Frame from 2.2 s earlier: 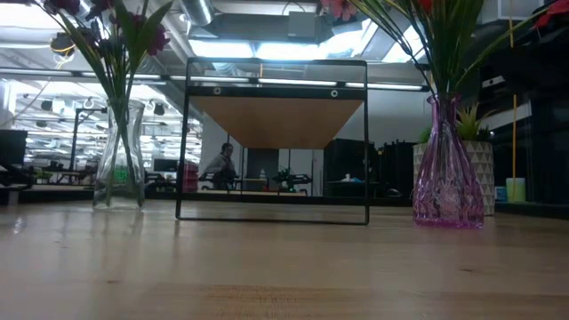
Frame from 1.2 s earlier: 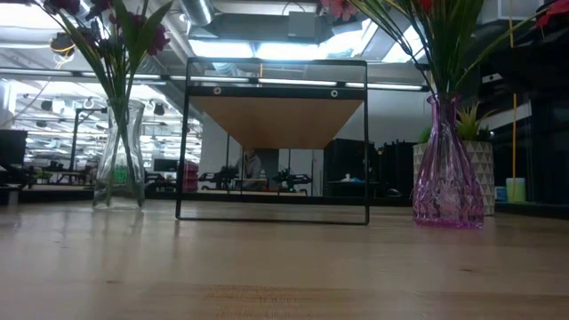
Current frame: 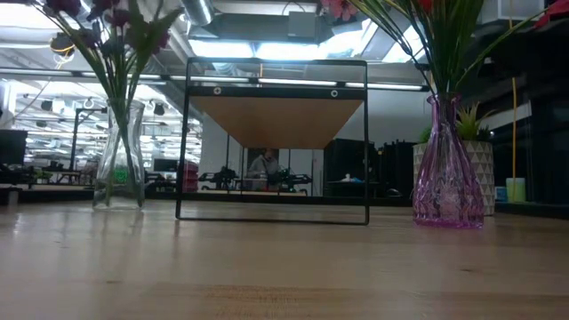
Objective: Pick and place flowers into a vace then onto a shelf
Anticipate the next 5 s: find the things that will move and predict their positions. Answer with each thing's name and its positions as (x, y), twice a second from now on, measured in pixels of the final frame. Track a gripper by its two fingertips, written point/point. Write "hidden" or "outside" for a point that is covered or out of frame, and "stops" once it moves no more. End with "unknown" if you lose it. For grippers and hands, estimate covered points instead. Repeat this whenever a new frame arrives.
bunch of dark purple flowers: (108, 37) (108, 39) (108, 41) (108, 41) (108, 42) (107, 48) (105, 56) (103, 61) (103, 64) (104, 69) (104, 70)
red tulip with broad leaves: (135, 75) (135, 75) (135, 75) (135, 75) (135, 75) (136, 75) (136, 75) (137, 75) (138, 75) (145, 76) (147, 78)
robot's right gripper: (480, 31)/(479, 32) (479, 31)/(477, 31) (479, 29)/(477, 30) (479, 29)/(478, 30) (479, 22)/(478, 23) stops

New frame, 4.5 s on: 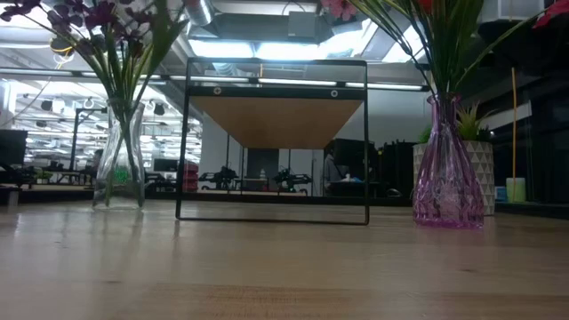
clear glass vase: (120, 157) (120, 157) (120, 157) (120, 157) (120, 157) (120, 157) (120, 157) (120, 157) (96, 155) (87, 154) (87, 154)
bunch of dark purple flowers: (104, 69) (104, 70) (104, 71) (104, 72) (104, 73) (104, 75) (104, 75) (104, 76) (89, 74) (84, 71) (84, 71)
red tulip with broad leaves: (145, 76) (147, 78) (148, 78) (149, 79) (151, 81) (151, 83) (151, 83) (151, 84) (132, 82) (125, 79) (125, 79)
robot's left gripper: outside outside outside outside outside outside outside (190, 3)/(190, 2) (172, 10)/(172, 10) (171, 14)/(171, 14) (171, 15)/(173, 15)

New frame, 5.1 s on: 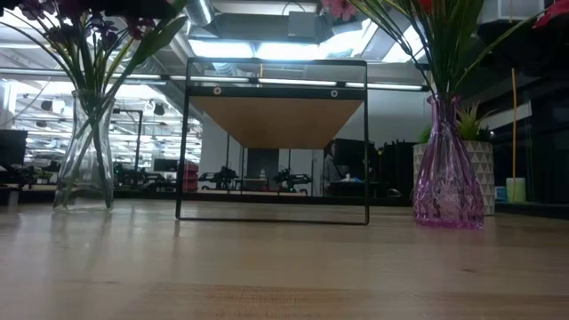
robot's left gripper: (170, 15)/(173, 15) (168, 15)/(174, 14) outside outside outside outside outside outside outside outside outside
robot's right gripper: (478, 20)/(477, 20) (478, 20)/(477, 20) (478, 20)/(477, 20) (478, 20)/(477, 20) (478, 20)/(477, 21) (478, 20)/(477, 21) (478, 25)/(478, 25) (474, 20)/(474, 20) (456, 17)/(456, 17) (460, 41)/(460, 41) (469, 62)/(469, 62)

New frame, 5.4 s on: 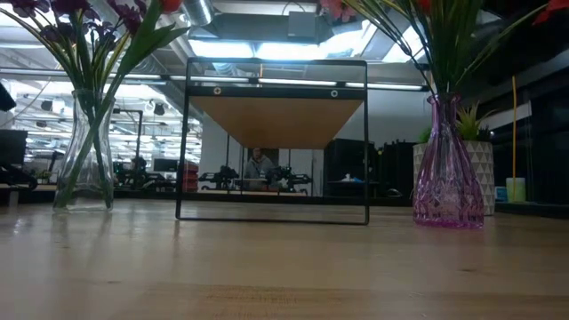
clear glass vase: (87, 154) (87, 154) (88, 154) (89, 155) (91, 156) (92, 156) (92, 150) (99, 110) (124, 73) (190, 53) (233, 63)
bunch of dark purple flowers: (82, 69) (82, 69) (83, 70) (85, 71) (88, 72) (92, 74) (95, 70) (100, 28) (124, 5) (190, 2) (230, 11)
red tulip with broad leaves: (121, 78) (121, 78) (121, 78) (122, 78) (123, 78) (124, 80) (130, 76) (123, 37) (133, 13) (193, 6) (234, 14)
robot's left gripper: (10, 107)/(10, 107) (23, 104)/(20, 100) (55, 109)/(55, 104) (77, 130)/(87, 130) (93, 118)/(107, 119) (105, 119)/(121, 123) (110, 119)/(121, 123) (115, 80)/(125, 80) (138, 45)/(144, 40) (197, 34)/(203, 31) (235, 49)/(240, 44)
robot's right gripper: (472, 67)/(472, 67) (470, 63)/(470, 63) (467, 58)/(467, 58) (466, 57)/(466, 57) (465, 53)/(465, 53) (464, 53)/(464, 53) (464, 53)/(464, 53) (466, 55)/(466, 55) (477, 54)/(477, 54) (478, 71)/(478, 71) (471, 65)/(471, 65)

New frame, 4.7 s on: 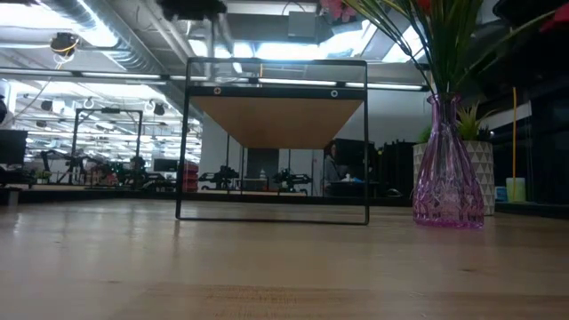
clear glass vase: (212, 48) (246, 73) (267, 76) (277, 84) (281, 91) stops
bunch of dark purple flowers: (212, 2) (242, 18) (263, 25) (272, 38) (275, 48) stops
red tulip with broad leaves: (214, 4) (247, 20) (271, 25) (283, 36) (289, 45) (292, 49) stops
robot's left gripper: (219, 18)/(223, 12) (249, 53)/(253, 50) (272, 55)/(276, 50) (280, 66)/(284, 61) (285, 81)/(289, 77) (287, 85)/(292, 81) (283, 84)/(289, 78) (262, 75)/(266, 71) (234, 45)/(234, 44) (181, 35)/(181, 35) (171, 47)/(171, 47)
robot's right gripper: (477, 70)/(477, 70) (471, 72)/(471, 72) (452, 78)/(452, 78) (451, 78)/(451, 78) (451, 78)/(451, 79) (451, 81)/(451, 81) (452, 83)/(451, 83) (452, 83)/(451, 83) (462, 101)/(462, 101) (490, 86)/(490, 86) (491, 111)/(491, 111)

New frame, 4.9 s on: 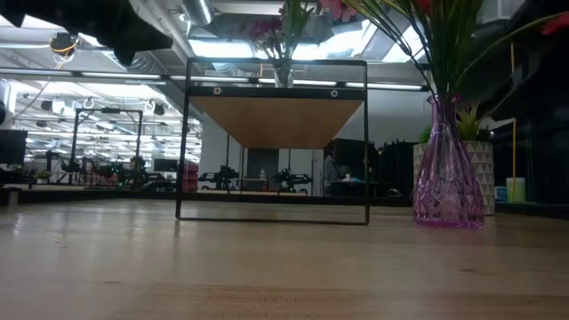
purple glass vase: (447, 165) (446, 165) (445, 165) (445, 165) (445, 165) (444, 165) (441, 163) (440, 135) (422, 76) (378, 44) (326, 36)
bouquet of red and pink flowers: (442, 49) (440, 49) (438, 50) (438, 50) (438, 50) (437, 50) (436, 48) (440, 25) hidden hidden hidden
robot's left gripper: (171, 43)/(171, 43) (170, 53)/(170, 52) (170, 53)/(170, 53) (169, 55)/(169, 55) (168, 58)/(168, 58) (166, 62)/(166, 62) (166, 63)/(166, 63) (165, 65)/(165, 65) (165, 65)/(165, 65) (167, 59)/(167, 59) (167, 60)/(167, 60)
robot's right gripper: (491, 106)/(491, 106) (487, 114)/(481, 117) (471, 107)/(457, 122) (454, 112)/(442, 124) (431, 116)/(425, 124) (422, 113)/(420, 119) (420, 112)/(419, 115) (418, 79)/(417, 85) (418, 25)/(415, 32) outside outside

